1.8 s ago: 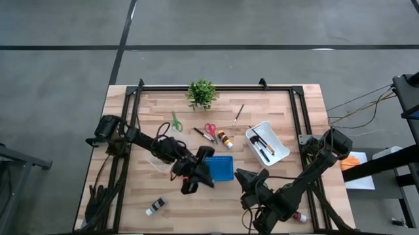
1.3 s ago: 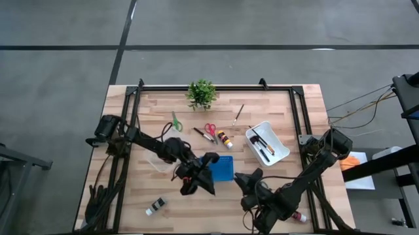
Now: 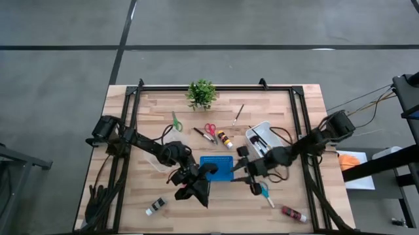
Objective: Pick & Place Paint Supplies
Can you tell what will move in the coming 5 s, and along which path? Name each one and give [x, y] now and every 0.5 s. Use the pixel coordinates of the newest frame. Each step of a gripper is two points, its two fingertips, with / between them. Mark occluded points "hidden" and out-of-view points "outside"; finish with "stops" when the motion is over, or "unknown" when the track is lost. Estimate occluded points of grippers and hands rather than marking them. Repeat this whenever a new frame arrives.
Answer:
thin dark paintbrush: [209, 193] [207, 195] [205, 197] [203, 198] [201, 198] [200, 198] [201, 197] [203, 197] [204, 197] hidden hidden
robot's left gripper: [205, 207]/[205, 207] [204, 208]/[204, 208] [199, 211]/[199, 211] [195, 213]/[195, 213] [190, 211]/[190, 211] [193, 210]/[192, 211] [195, 211]/[194, 211] [196, 211]/[195, 211] [199, 211]/[199, 211] [204, 210]/[204, 210] [223, 188]/[223, 188]
robot's right gripper: [230, 181]/[227, 174] [219, 191]/[215, 184] [217, 193]/[212, 187] [211, 183]/[207, 177] [211, 183]/[207, 177] [213, 189]/[209, 183] [213, 189]/[208, 183] [211, 188]/[206, 182] [209, 188]/[205, 182] [216, 183]/[212, 177] [231, 188]/[228, 182]

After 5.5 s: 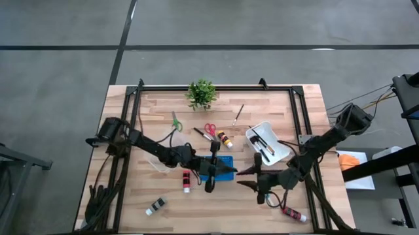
thin dark paintbrush: [236, 170] [240, 171] [241, 171] [240, 171] [240, 170] [249, 157] [253, 142] [256, 132] [255, 133] [255, 134] [257, 136]
robot's left gripper: [235, 171]/[235, 171] [240, 172]/[240, 172] [240, 172]/[240, 172] [240, 173]/[239, 173] [239, 172]/[239, 175] [234, 167]/[231, 176] [210, 164]/[208, 174] [202, 157]/[202, 167] [200, 160]/[200, 170] stops
robot's right gripper: [236, 181]/[236, 174] [238, 176]/[238, 169] [239, 175]/[240, 168] [239, 172]/[239, 171] [240, 170]/[240, 170] [248, 160]/[248, 160] [255, 143]/[255, 143] [258, 127]/[258, 127] [255, 131]/[255, 131] [254, 133]/[254, 133] [256, 135]/[257, 133]

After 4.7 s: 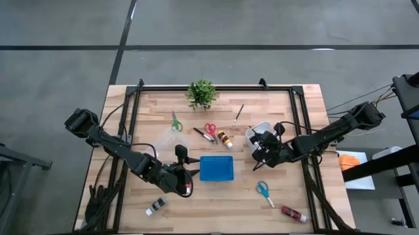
robot's left gripper: [200, 160]/[200, 170] [200, 160]/[199, 170] [199, 160]/[199, 169] [197, 158]/[196, 167] [205, 135]/[203, 144] [206, 128]/[203, 136] [214, 130]/[211, 138] [216, 132]/[212, 140] [213, 135]/[210, 142] [215, 140]/[211, 147] [213, 141]/[213, 142]
robot's right gripper: [255, 134]/[255, 134] [255, 135]/[258, 132] [252, 136]/[258, 130] [252, 137]/[257, 131] [249, 138]/[254, 132] [248, 139]/[252, 132] [242, 140]/[246, 132] [243, 130]/[247, 122] stops

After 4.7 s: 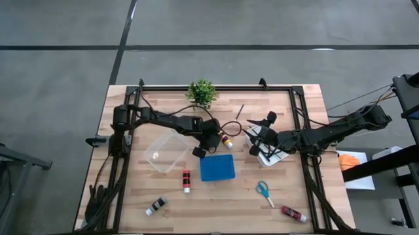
robot's left gripper: [214, 140]/[212, 145] [213, 139]/[213, 140] [216, 135]/[216, 135] [219, 152]/[219, 152] [218, 151]/[218, 151] [214, 160]/[214, 161] [214, 161]/[214, 161] [213, 163]/[213, 163] [213, 163]/[212, 163] [212, 163]/[212, 163] [221, 163]/[221, 163]
robot's right gripper: [242, 129]/[246, 121] [241, 130]/[245, 122] [242, 132]/[246, 123] [241, 145]/[243, 136] [240, 168]/[240, 160] [235, 167]/[236, 159] [234, 174]/[235, 166] [232, 168]/[233, 159] [232, 173]/[232, 165] [230, 178]/[230, 169] [238, 157]/[241, 148]

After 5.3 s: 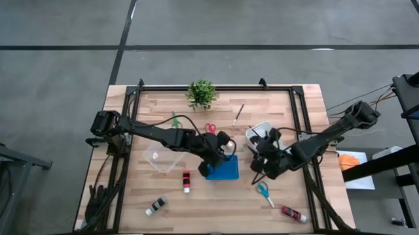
black and silver paintbrush: hidden [240, 153] [255, 152] [260, 146] stops
robot's left gripper: [230, 159]/[229, 159] [243, 165]/[243, 165] [255, 164]/[255, 164] [261, 157]/[261, 157] [262, 149]/[262, 149] [262, 146]/[261, 147] [263, 140]/[262, 145] [246, 130]/[245, 135] [233, 114]/[235, 119] stops
robot's right gripper: [248, 146]/[252, 139] [256, 139]/[261, 133] [257, 137]/[263, 130] [262, 134]/[268, 127] stops

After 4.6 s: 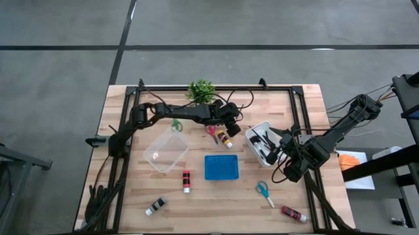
thin silver-tipped paintbrush: [238, 115] [238, 115] [238, 115] [238, 115] [244, 118] [242, 116] [240, 114] [239, 113] [239, 113] [242, 110] [251, 116]
robot's left gripper: [231, 115]/[234, 119] [231, 116]/[234, 120] [232, 120]/[235, 123] [232, 122]/[235, 125] [232, 125]/[232, 125] [234, 121]/[234, 121] [234, 114]/[234, 114] [234, 114]/[234, 114] [234, 114]/[234, 114] [236, 109]/[236, 109] [244, 116]/[244, 116]

